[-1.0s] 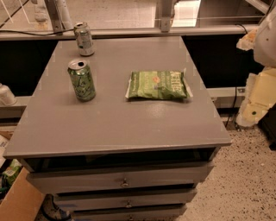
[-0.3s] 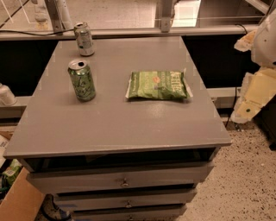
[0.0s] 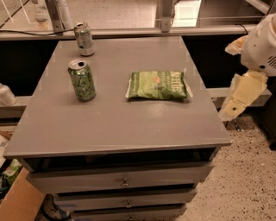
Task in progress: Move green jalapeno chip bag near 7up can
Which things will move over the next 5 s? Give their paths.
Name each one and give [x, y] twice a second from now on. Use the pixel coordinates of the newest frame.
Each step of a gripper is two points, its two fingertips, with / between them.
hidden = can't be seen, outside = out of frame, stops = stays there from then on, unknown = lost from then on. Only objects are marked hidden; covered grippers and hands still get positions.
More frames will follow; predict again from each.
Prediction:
green jalapeno chip bag: [158, 85] [158, 85] [158, 85] [158, 85] [158, 85] [159, 84] [162, 80] [165, 78] [162, 78] [152, 68] [143, 51]
robot gripper with yellow fingers: [223, 117]/[226, 50] [202, 112]/[209, 54] [184, 111]/[195, 60] [174, 107]/[186, 66] [167, 102]/[180, 70] [166, 95]/[175, 73] [172, 83]/[173, 75] [174, 75]/[175, 71] [172, 71]/[172, 68] [160, 60]/[160, 56] [148, 41]/[149, 38]

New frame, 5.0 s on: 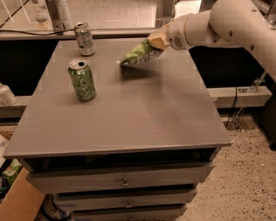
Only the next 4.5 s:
green jalapeno chip bag: [143, 51] [131, 44] [118, 43] [109, 46] [103, 49] [103, 50] stops
silver-green 7up can: [84, 39] [84, 39] [84, 39] [77, 38] [71, 37] stops
robot gripper with yellow fingers: [148, 41]/[149, 38] [135, 32]/[136, 29] [121, 31]/[122, 28] [114, 36]/[114, 33] [109, 41]/[109, 37] [109, 43]/[110, 40] [107, 53]/[113, 37] [109, 61]/[122, 32] [122, 60]/[140, 28] [144, 58]/[162, 28]

